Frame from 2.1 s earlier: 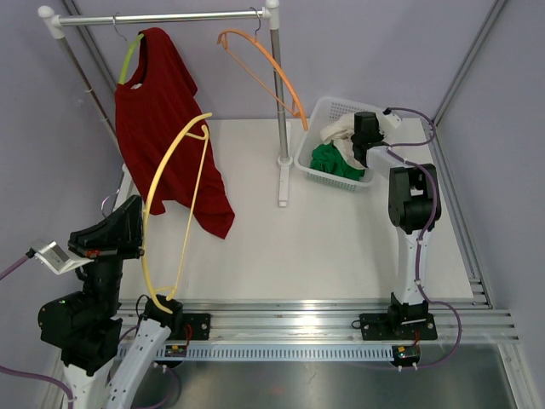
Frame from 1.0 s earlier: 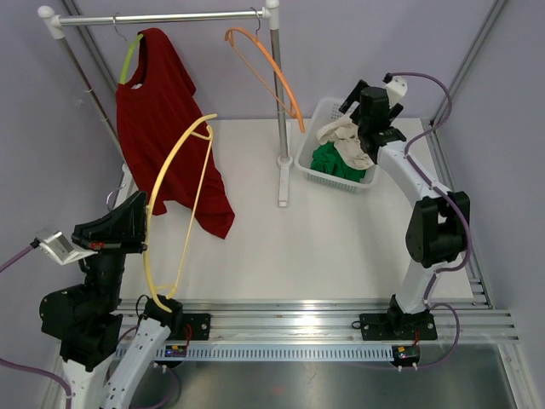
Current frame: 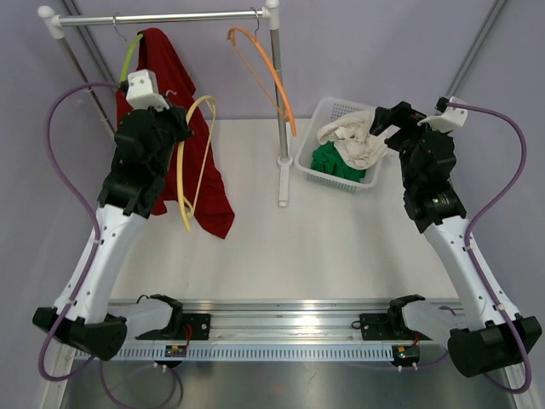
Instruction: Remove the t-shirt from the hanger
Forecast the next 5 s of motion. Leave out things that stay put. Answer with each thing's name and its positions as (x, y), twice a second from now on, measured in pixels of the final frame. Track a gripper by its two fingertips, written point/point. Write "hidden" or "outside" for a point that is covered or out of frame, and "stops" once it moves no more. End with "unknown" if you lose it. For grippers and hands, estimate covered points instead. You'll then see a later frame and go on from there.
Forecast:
yellow hanger: (194, 153) (210, 122) (207, 104) (203, 91) (203, 78) (209, 68) (216, 65) (216, 67) (217, 70) (221, 73) (218, 76)
robot's left gripper: (182, 109)/(182, 109) (203, 73)/(203, 73) (197, 57)/(197, 57) (195, 38)/(195, 38) (194, 24)/(194, 24) (201, 17)/(201, 17) (211, 21)/(211, 21) (219, 28)/(219, 28) (209, 32)/(220, 30) (193, 45)/(219, 44) (163, 60)/(201, 58)
robot's right gripper: (380, 109)/(410, 122) (367, 118)/(397, 126) (343, 129)/(370, 126) (345, 128)/(373, 125) (345, 129)/(373, 126) (346, 133)/(374, 129) (349, 134)/(377, 129) (349, 135)/(378, 130) (349, 135)/(378, 130) (348, 135)/(377, 130) (342, 143)/(368, 136)

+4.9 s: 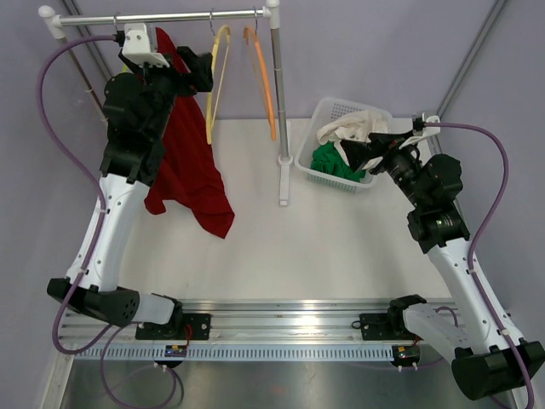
yellow hanger: (216, 76) (225, 77) (229, 75) (225, 74) (225, 72) (228, 72) (230, 72) (228, 73) (226, 74) (226, 76) (225, 80)
robot's left gripper: (171, 55)/(208, 53) (150, 72)/(190, 68) (113, 74)/(152, 64) (97, 74)/(132, 64) (118, 75)/(139, 69) (129, 70)/(147, 66) (129, 68)/(150, 63) (120, 58)/(139, 54) (131, 62)/(138, 60) (138, 63)/(141, 63) (139, 69)/(142, 68)
robot's right gripper: (343, 141)/(370, 134) (339, 146)/(365, 139) (337, 146)/(361, 139) (334, 148)/(357, 140) (334, 148)/(357, 140) (334, 148)/(358, 139) (333, 149)/(356, 140) (331, 150)/(353, 141) stops

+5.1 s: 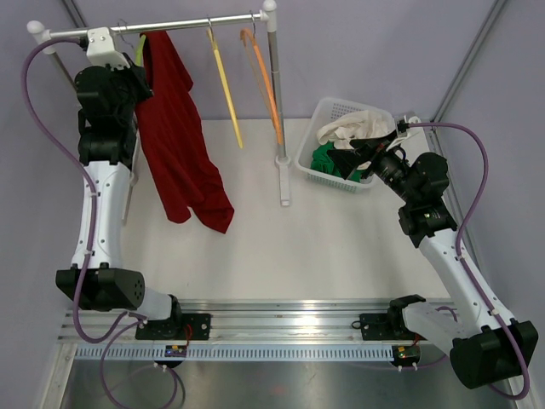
yellow hanger: (224, 81) (220, 80) (217, 81) stops
red t-shirt: (177, 140) (176, 140) (175, 141) (172, 156) (171, 185) (180, 205) (188, 216) (195, 221) (201, 225) (203, 225) (207, 226)
green hanger: (143, 77) (141, 79) (139, 82) (138, 100) (138, 138) (151, 163) (163, 176) (176, 185) (190, 194) (193, 202) (209, 209)
robot's left gripper: (139, 69)/(142, 68) (140, 70)/(143, 70) (133, 75)/(137, 75) (139, 89)/(142, 89) (134, 140)/(137, 139) (154, 166)/(157, 166) (160, 178)/(163, 177) (165, 181)/(167, 180) (186, 193)/(189, 193) (192, 207)/(195, 207) (208, 215)/(210, 215)
robot's right gripper: (329, 150)/(351, 141) (329, 150)/(351, 141) (329, 150)/(351, 141) (332, 133)/(355, 121) (327, 153)/(347, 143) (332, 150)/(351, 138) (324, 165)/(342, 157) (321, 164)/(339, 155) (319, 167)/(336, 158) (317, 170)/(333, 161) (314, 172)/(329, 163)

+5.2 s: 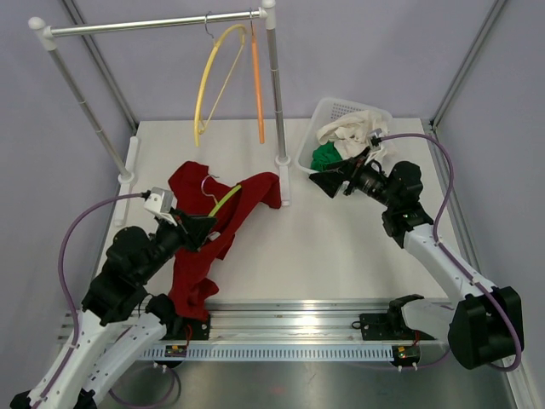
red t-shirt: (209, 226) (213, 227) (218, 228) (218, 229) (218, 230) (219, 231) (220, 232) (217, 235) (215, 241) (218, 241) (221, 241)
green hanger: (216, 212) (224, 212) (232, 212) (236, 213) (240, 214) (242, 214) stops
robot's left gripper: (213, 216)/(216, 217) (224, 216)/(226, 217) (229, 214)/(231, 215) (230, 215)/(232, 216) (234, 216)/(236, 218) (236, 219)/(238, 220) (237, 219)/(239, 220) (234, 208)/(241, 213) (241, 201)/(249, 206) (239, 204)/(244, 208) (242, 206)/(242, 206)
robot's right gripper: (311, 175)/(326, 166) (283, 209)/(292, 184) (265, 215)/(274, 184) (260, 208)/(269, 178) (259, 204)/(265, 180) (262, 198)/(264, 189) (263, 198)/(264, 189) (261, 203)/(263, 195) (262, 210)/(262, 205) stops

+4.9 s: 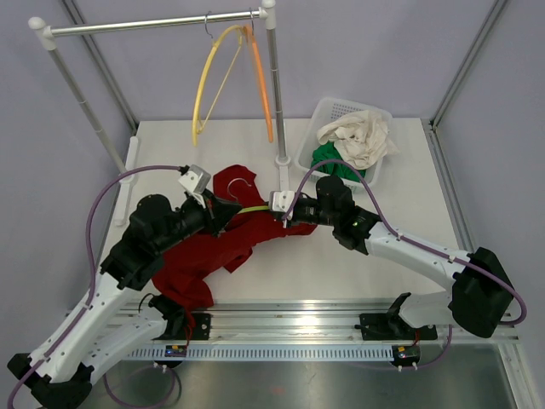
red t-shirt: (219, 241) (232, 240) (231, 239) (231, 239) (231, 239) (232, 239) (230, 238) (235, 239) (240, 241) (238, 244) (238, 250)
green hanger: (244, 215) (242, 228) (233, 228) (232, 228) (232, 228) (232, 228) (230, 225) (237, 223) (245, 222) (247, 223) (245, 227)
robot's left gripper: (241, 206)/(241, 206) (243, 206)/(243, 206) (234, 200)/(239, 203) (189, 201)/(200, 201) (192, 200)/(207, 201) (192, 200)/(208, 201) (191, 200)/(208, 201) (192, 200)/(209, 201) (200, 201)/(217, 203) (211, 202)/(228, 205) (215, 202)/(234, 207)
robot's right gripper: (262, 208)/(263, 204) (262, 211)/(264, 198) (259, 212)/(261, 199) (244, 215)/(246, 206) (239, 223)/(241, 212) (242, 227)/(243, 214) (244, 224)/(244, 218) (257, 223)/(257, 223) (263, 218)/(263, 218) (265, 219)/(265, 219) (263, 224)/(263, 224)

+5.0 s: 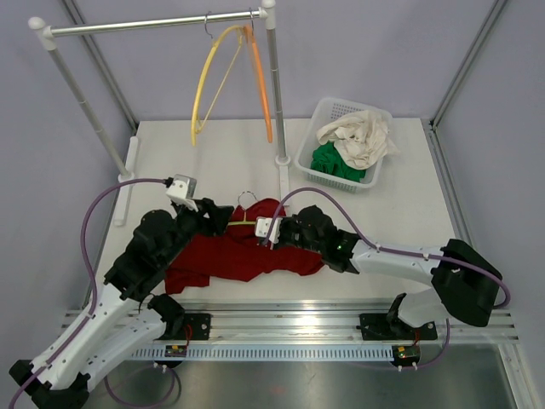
red t-shirt: (238, 249) (235, 259) (235, 259) (234, 260) (232, 259) stops
robot's left gripper: (215, 202)/(233, 207) (223, 203)/(242, 211) (240, 209)/(254, 217) (246, 211)/(257, 218) (255, 213)/(255, 213) (254, 213)/(254, 213) (254, 212)/(254, 213) (250, 209)/(257, 214) (254, 212)/(255, 212) (253, 211)/(253, 212) (249, 211)/(249, 211)
robot's right gripper: (263, 222)/(263, 222) (265, 229)/(265, 229) (268, 229)/(268, 229) (269, 228)/(269, 228) (270, 226)/(270, 226) (269, 225)/(269, 225) (268, 225)/(268, 225) (269, 227)/(269, 227) (268, 229)/(268, 229) (267, 229)/(267, 228) (262, 235)/(265, 219)

